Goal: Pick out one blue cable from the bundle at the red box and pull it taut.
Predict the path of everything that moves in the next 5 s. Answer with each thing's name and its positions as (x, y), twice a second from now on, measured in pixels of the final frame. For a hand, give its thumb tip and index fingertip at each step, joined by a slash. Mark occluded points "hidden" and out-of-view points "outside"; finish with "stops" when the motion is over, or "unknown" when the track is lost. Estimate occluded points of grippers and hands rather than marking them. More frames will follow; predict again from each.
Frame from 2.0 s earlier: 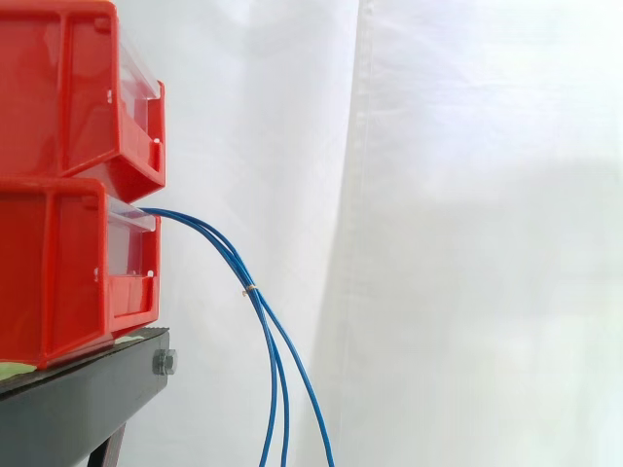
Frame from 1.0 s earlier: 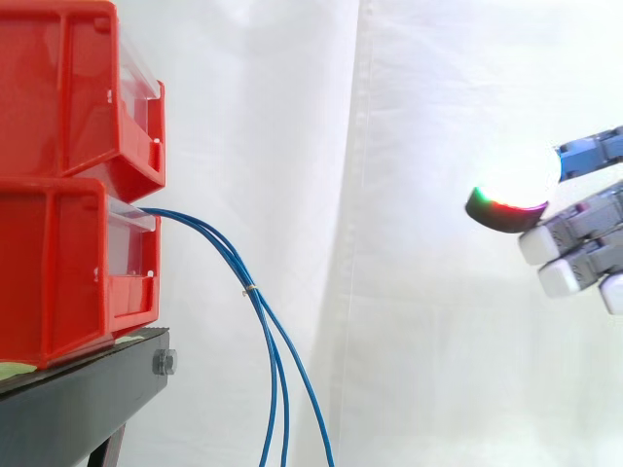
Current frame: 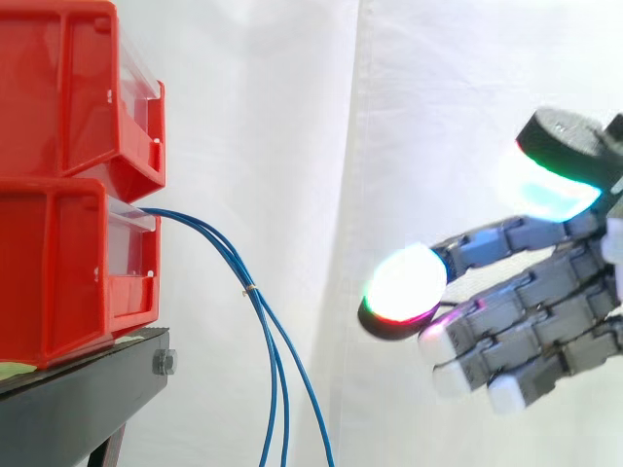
blue cable: (256, 296) (256, 296) (256, 296) (256, 296) (256, 296) (256, 296) (257, 294) (258, 292) (264, 288) (274, 283) (279, 278)
tied pair of blue cables: (256, 296) (256, 296) (256, 296) (256, 296) (256, 296) (256, 296) (257, 294) (258, 292) (263, 288) (273, 283) (278, 278)
five-fingered robot hand: (531, 187)/(396, 286) (477, 223)/(355, 320) (409, 284)/(292, 376) (366, 308)/(243, 394) (356, 297)/(233, 383) (339, 317)/(221, 393) (334, 291)/(220, 365) (330, 265)/(219, 337) (323, 255)/(224, 317) (314, 269)/(235, 311) (311, 274)/(243, 306)

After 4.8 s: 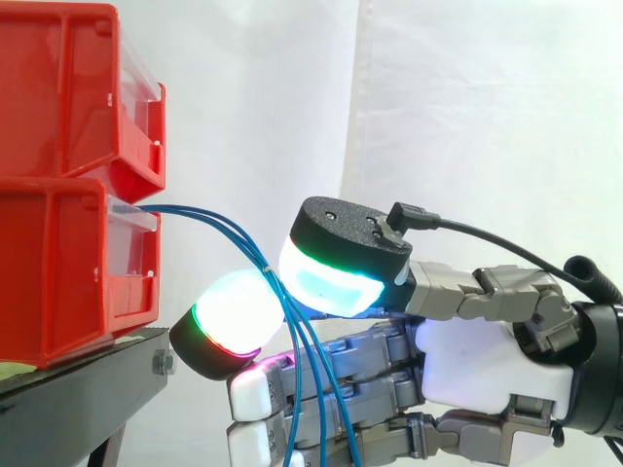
blue cable: (276, 280) (284, 274) (291, 269) (298, 263) (304, 252) (311, 244) (318, 244) (322, 242) (324, 240) stops
tied pair of blue cables: (275, 280) (283, 274) (290, 269) (298, 263) (304, 252) (310, 243) (314, 244) (314, 243) (316, 243) (321, 239) (323, 238)
five-fingered robot hand: (310, 277)/(239, 309) (314, 268)/(249, 302) (319, 259)/(258, 294) (323, 250)/(267, 286) (324, 232)/(267, 259) (329, 221)/(267, 238) (337, 225)/(268, 238) (320, 205)/(269, 241) (327, 212)/(274, 237) (328, 203)/(276, 233) (322, 194)/(277, 237)

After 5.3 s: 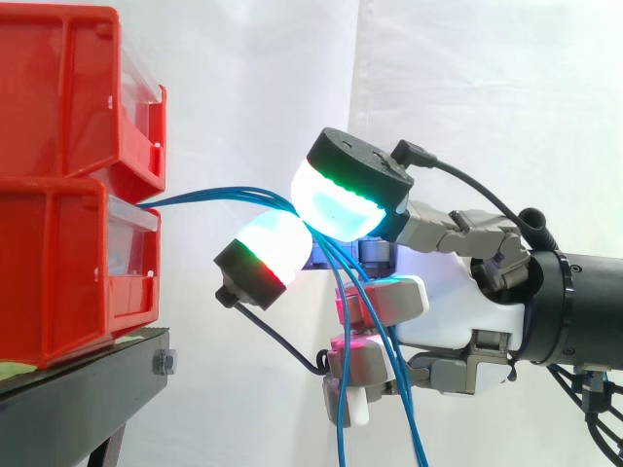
tied pair of blue cables: (321, 241) (333, 234) (332, 236) (330, 237) (326, 240) stops
five-fingered robot hand: (321, 201)/(278, 242) (342, 218)/(296, 241) (331, 181)/(291, 243) (324, 195)/(291, 243) (335, 204)/(282, 239) (322, 191)/(277, 241) (316, 195)/(279, 242) (325, 206)/(283, 242) (341, 221)/(288, 240) (329, 206)/(284, 241) (316, 191)/(280, 241)

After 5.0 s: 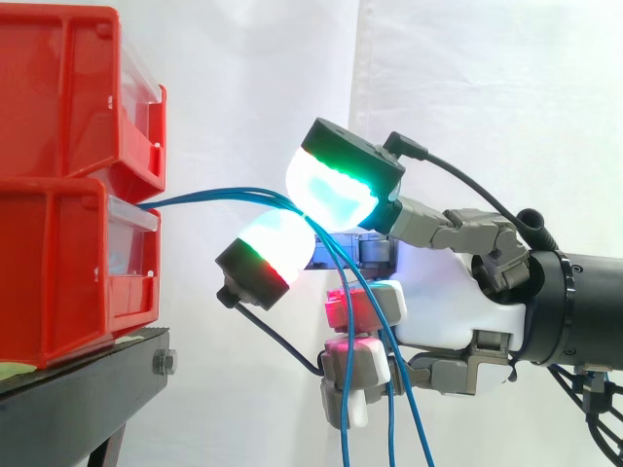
five-fingered robot hand: (316, 191)/(280, 241) (327, 206)/(278, 242) (338, 221)/(276, 242) (326, 186)/(275, 241) (315, 200)/(275, 245) (318, 206)/(278, 249) (324, 211)/(279, 247) (345, 238)/(279, 239) (333, 216)/(276, 239) (328, 197)/(277, 244) (322, 209)/(285, 255)

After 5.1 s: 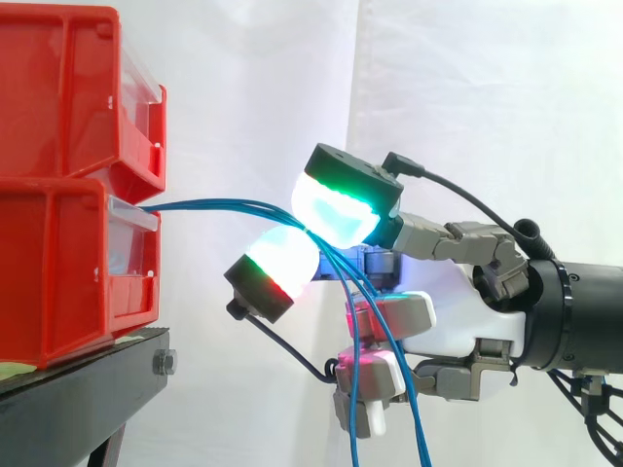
blue cable: (331, 249) (327, 254) (321, 257) (323, 259) (322, 259) (323, 261) (321, 262) (320, 264) (317, 267) (313, 270) (311, 272)
tied pair of blue cables: (325, 249) (324, 257) (318, 258) (315, 260) (312, 261) (314, 261) (315, 261) (314, 262) (311, 265) (308, 268) (306, 270)
five-fingered robot hand: (320, 211)/(286, 257) (324, 223)/(290, 268) (334, 234)/(290, 270) (340, 243)/(285, 272) (331, 221)/(283, 272) (330, 228)/(287, 274) (333, 241)/(288, 275) (339, 246)/(287, 277) (336, 251)/(284, 280) (333, 255)/(281, 283) (333, 260)/(280, 286)

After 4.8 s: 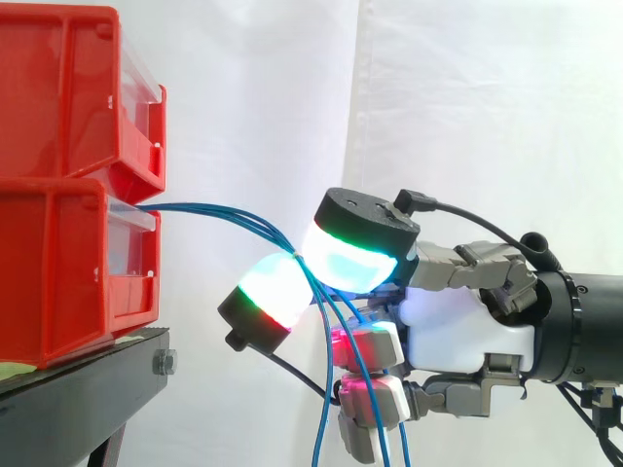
blue cable: (311, 272) (311, 272) (337, 261) (347, 253) (344, 252) (340, 257) (334, 264) (331, 265) (333, 265) (336, 262) (340, 257)
tied pair of blue cables: (306, 270) (306, 270) (321, 261) (311, 258) (279, 274) (276, 277) (276, 280) (276, 282) (274, 282) (271, 280) (268, 279)
five-fingered robot hand: (331, 258)/(279, 285) (336, 264)/(282, 286) (356, 266)/(301, 281) (348, 242)/(311, 276) (342, 228)/(309, 280) (339, 224)/(303, 280) (326, 230)/(298, 283) (327, 232)/(293, 284) (328, 232)/(296, 283) (330, 230)/(300, 277) (337, 216)/(299, 275)

